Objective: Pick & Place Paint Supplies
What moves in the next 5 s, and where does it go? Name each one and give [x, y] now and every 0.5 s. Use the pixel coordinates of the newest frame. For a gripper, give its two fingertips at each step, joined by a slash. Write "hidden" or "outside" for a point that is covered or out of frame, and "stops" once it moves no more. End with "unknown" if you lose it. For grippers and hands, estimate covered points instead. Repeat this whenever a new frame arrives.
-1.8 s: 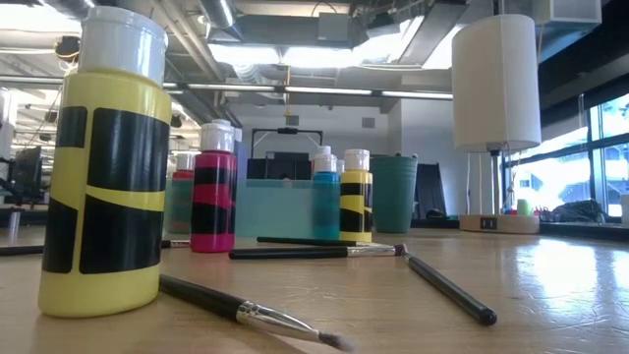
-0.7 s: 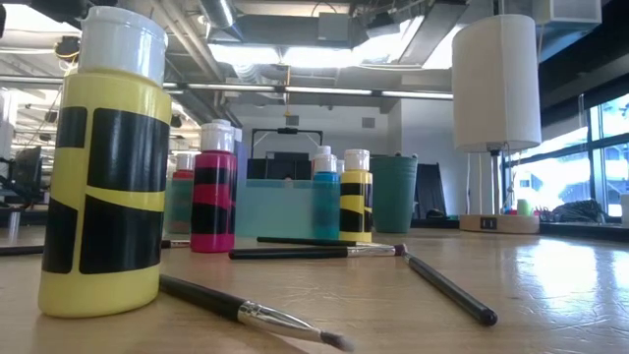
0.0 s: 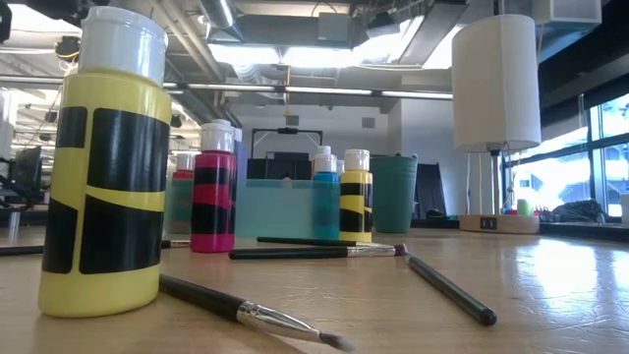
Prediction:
robot's left gripper: [72, 8]/outside [115, 33]/[86, 14] outside outside outside outside outside [95, 21]/outside [90, 32]/[34, 3] [97, 40]/[50, 9] [94, 53]/[49, 23]

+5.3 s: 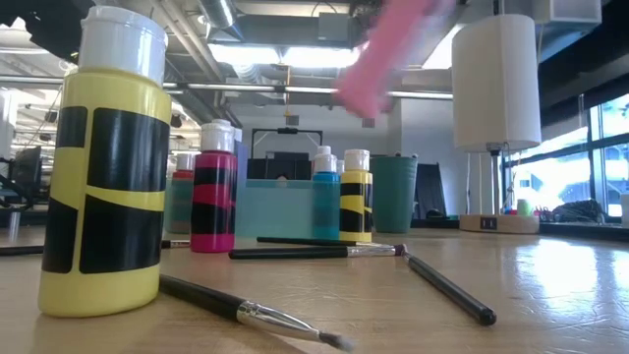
light pink paint bottle: [391, 41] [340, 54] [314, 80] [328, 128] [337, 159] [339, 168] [342, 179] [342, 181] [330, 182] stops
robot's left gripper: [98, 35]/[51, 1] [99, 34]/[52, 2] [106, 38]/[62, 9] [109, 44]/[67, 18] [107, 58]/[64, 37] [112, 87]/[71, 74] [113, 84]/[72, 72] [113, 84]/[71, 72] [108, 85]/[64, 71] [105, 85]/[60, 70] [97, 97]/[50, 83]
robot's right gripper: outside outside/[351, 8] [349, 53]/[357, 62] [343, 90]/[351, 95] [347, 122]/[357, 125] [344, 127]/[354, 131] [346, 141]/[357, 145] [344, 145]/[356, 148] [325, 143]/[342, 149] stops

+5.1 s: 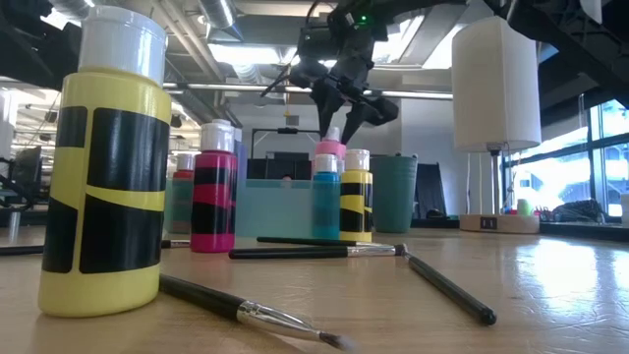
robot's left gripper: [97, 97]/[50, 83] [96, 99]/[49, 86] [93, 108]/[47, 97] [93, 108]/[47, 97] [71, 115]/[16, 101] [50, 116]/outside [53, 117]/outside [69, 108]/[11, 92] [55, 107]/outside stops
robot's right gripper: [323, 139]/[342, 147] [314, 135]/[332, 145] [317, 133]/[335, 144] [311, 109]/[328, 121] [331, 70]/[349, 86] outside/[375, 23] [433, 102]/[419, 111] [427, 176]/[407, 174] [390, 201]/[374, 197] [387, 201]/[371, 198] [407, 239]/[389, 233]

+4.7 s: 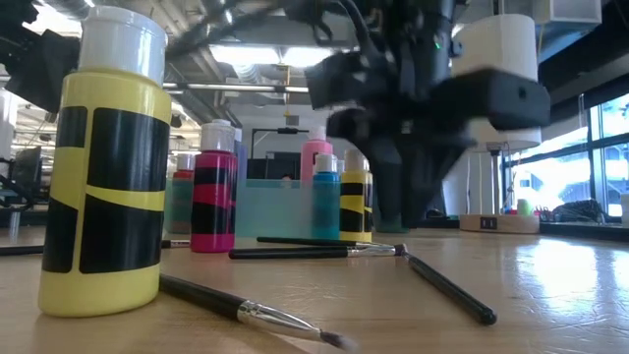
yellow paint bottle: [108, 169] [108, 169] [108, 169] [108, 169] [108, 169] [108, 169] [108, 169] [108, 169] [109, 169] [118, 169] [133, 170]
black-handled paintbrush: [238, 310] [238, 310] [238, 310] [238, 310] [238, 310] [238, 310] [238, 310] [238, 310] [238, 310] [241, 309] [256, 302]
thin black paintbrush: [449, 288] [449, 288] [449, 288] [449, 288] [449, 288] [449, 288] [449, 288] [449, 288] [449, 288] [441, 287] [429, 287]
robot's right gripper: [404, 225]/[387, 220] [403, 239]/[385, 232] [408, 243]/[390, 235] [400, 205]/[384, 199] [420, 219]/[401, 213] [417, 228]/[398, 221] [419, 229]/[396, 223] [404, 229]/[380, 222] [381, 230]/[360, 223] [394, 257]/[372, 248] [408, 257]/[386, 250]

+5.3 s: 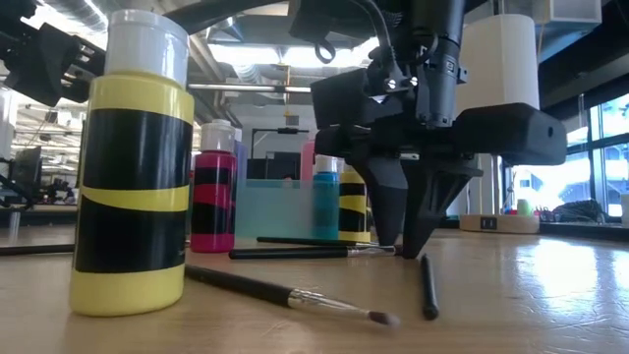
black-handled paintbrush: [270, 293] [287, 286] stops
robot's left gripper: [53, 100]/outside [53, 99]/outside [53, 99]/outside [53, 100]/outside [50, 100]/outside outside outside outside outside outside outside
robot's right gripper: [410, 258]/[388, 251] [404, 257]/[396, 254] [391, 254]/[390, 253] [400, 249]/[400, 249] [421, 195]/[421, 195] [419, 93]/[419, 93] outside outside outside outside outside

